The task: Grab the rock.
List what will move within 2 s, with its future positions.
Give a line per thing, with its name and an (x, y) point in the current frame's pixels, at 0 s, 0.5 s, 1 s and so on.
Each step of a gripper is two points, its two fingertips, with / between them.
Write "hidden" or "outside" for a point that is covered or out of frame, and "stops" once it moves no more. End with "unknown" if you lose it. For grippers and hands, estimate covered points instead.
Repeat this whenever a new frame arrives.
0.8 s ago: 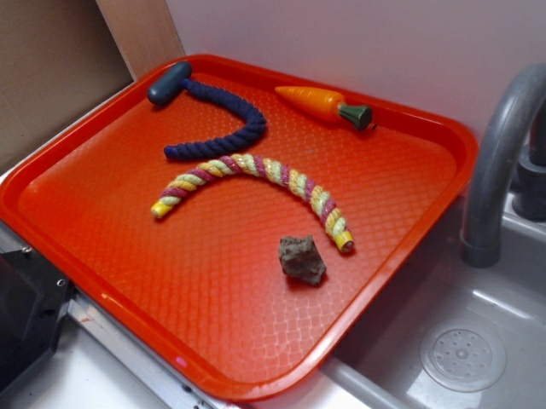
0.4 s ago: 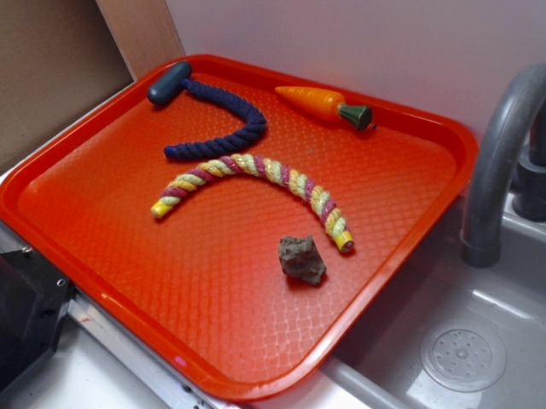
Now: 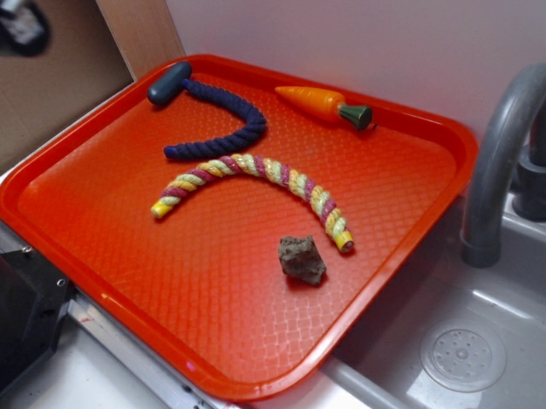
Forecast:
robot's right gripper: outside/(44, 42) (138, 123)/(209, 112) (247, 209)/(326, 202) (273, 248)/(350, 250) (290, 263)/(357, 267)

